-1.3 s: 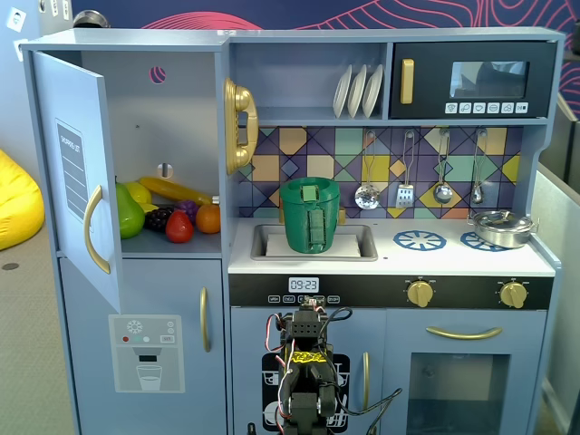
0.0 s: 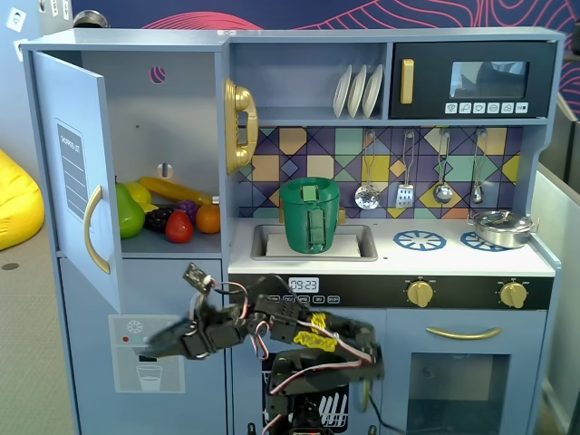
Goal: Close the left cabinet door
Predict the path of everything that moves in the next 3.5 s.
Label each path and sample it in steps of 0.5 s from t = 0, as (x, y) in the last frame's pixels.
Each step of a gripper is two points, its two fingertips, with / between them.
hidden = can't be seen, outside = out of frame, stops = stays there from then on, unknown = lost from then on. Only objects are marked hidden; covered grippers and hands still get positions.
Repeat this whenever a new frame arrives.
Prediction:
blue cabinet door with shopping list: (78, 174) (78, 174) (78, 174) (101, 166) (123, 157) (131, 152) stops
black robot gripper: (135, 354)/(146, 342) (59, 342)/(61, 329) (36, 327)/(40, 315) (70, 298)/(75, 287) (122, 257)/(131, 248) (159, 240)/(170, 233) (214, 264)/(221, 256) (273, 296)/(275, 288)

